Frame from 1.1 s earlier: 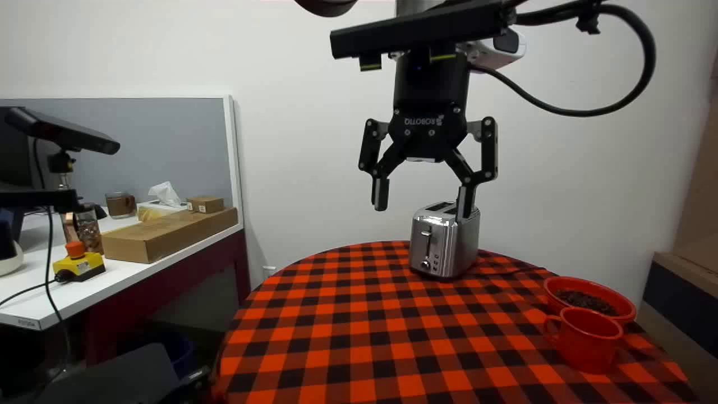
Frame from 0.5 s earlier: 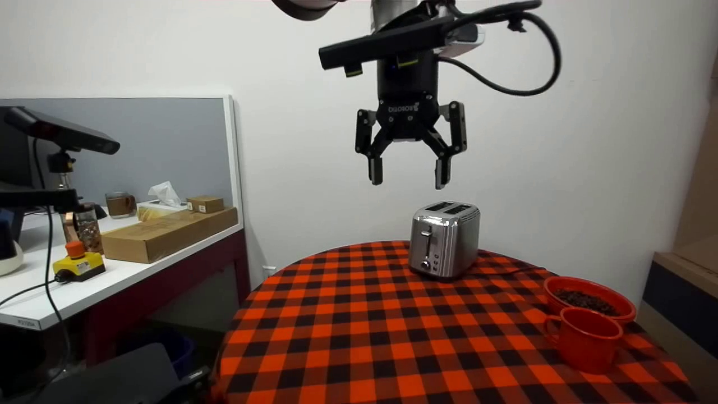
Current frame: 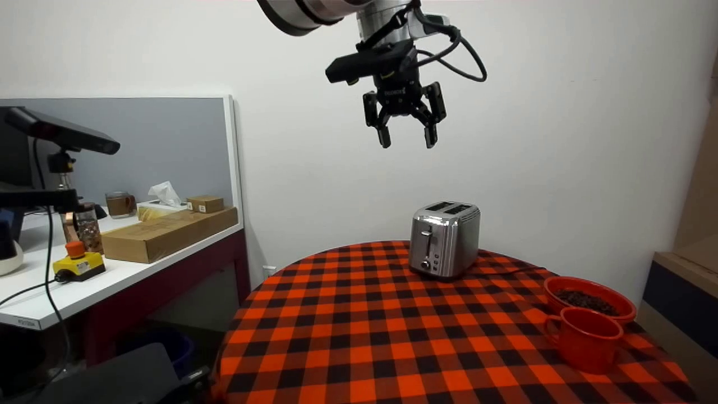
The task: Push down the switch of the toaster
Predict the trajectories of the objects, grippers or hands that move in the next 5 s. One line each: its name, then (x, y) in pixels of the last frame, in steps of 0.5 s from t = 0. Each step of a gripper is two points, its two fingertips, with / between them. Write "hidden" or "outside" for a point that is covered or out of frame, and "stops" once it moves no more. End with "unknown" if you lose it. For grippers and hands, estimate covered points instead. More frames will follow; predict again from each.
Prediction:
toaster lever: (425, 233) (425, 233) (425, 233) (425, 233) (425, 234) (425, 235) (425, 237) (425, 248) (425, 255) stops
gripper: (431, 147)/(390, 148) (436, 169)/(413, 170) (432, 185)/(430, 186) (420, 205)/(420, 205) (423, 218)/(422, 218) (429, 224)/(429, 224) (430, 233)/(430, 233) (427, 245)/(427, 245) (426, 254)/(426, 254) (431, 257)/(425, 257) (457, 237)/(432, 237)

